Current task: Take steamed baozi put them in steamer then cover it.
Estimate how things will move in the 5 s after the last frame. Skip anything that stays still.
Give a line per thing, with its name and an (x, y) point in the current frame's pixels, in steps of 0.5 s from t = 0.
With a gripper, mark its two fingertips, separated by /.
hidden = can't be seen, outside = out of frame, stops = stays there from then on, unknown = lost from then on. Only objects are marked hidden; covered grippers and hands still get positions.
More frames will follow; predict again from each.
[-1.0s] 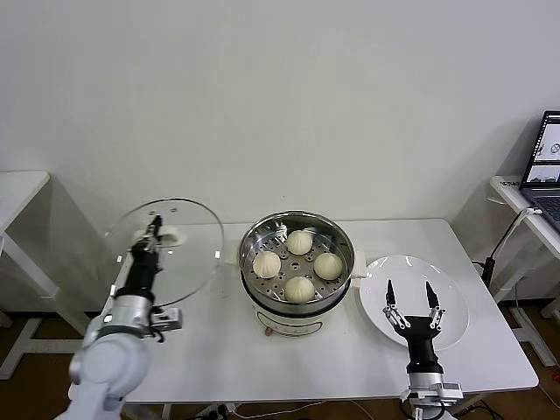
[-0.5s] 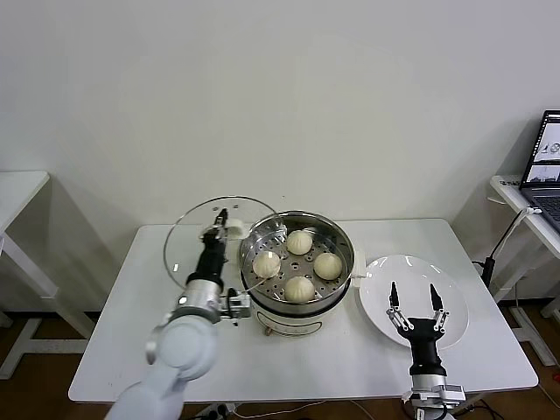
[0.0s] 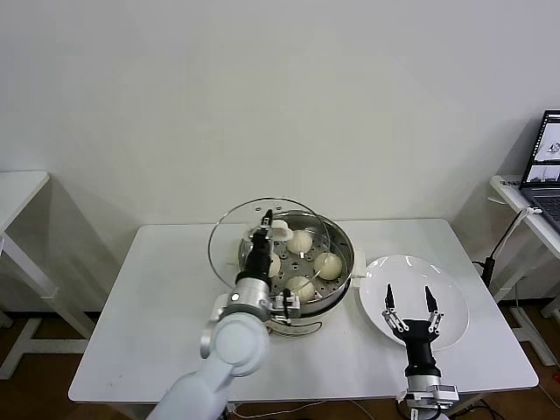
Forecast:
glass lid with white handle: (270, 247) (290, 250) (297, 253) (297, 251) (297, 254) stops
robot's left gripper: (266, 211)/(267, 215) (291, 215)/(291, 219) (302, 217)/(301, 221) (301, 216)/(300, 219) (300, 220)/(299, 224) (299, 223)/(299, 227) (299, 225)/(298, 231) (295, 224)/(294, 244) (259, 221)/(268, 247) (173, 234)/(211, 252) (132, 258)/(177, 267)
robot's right gripper: (431, 289)/(393, 287) (429, 293)/(391, 291) (431, 296)/(393, 294) (430, 296)/(392, 294) (428, 296)/(390, 294) (427, 296)/(389, 294) (425, 297)/(387, 295) (425, 296)/(387, 295) (430, 294)/(392, 293) (435, 286)/(396, 284) (436, 278)/(396, 276)

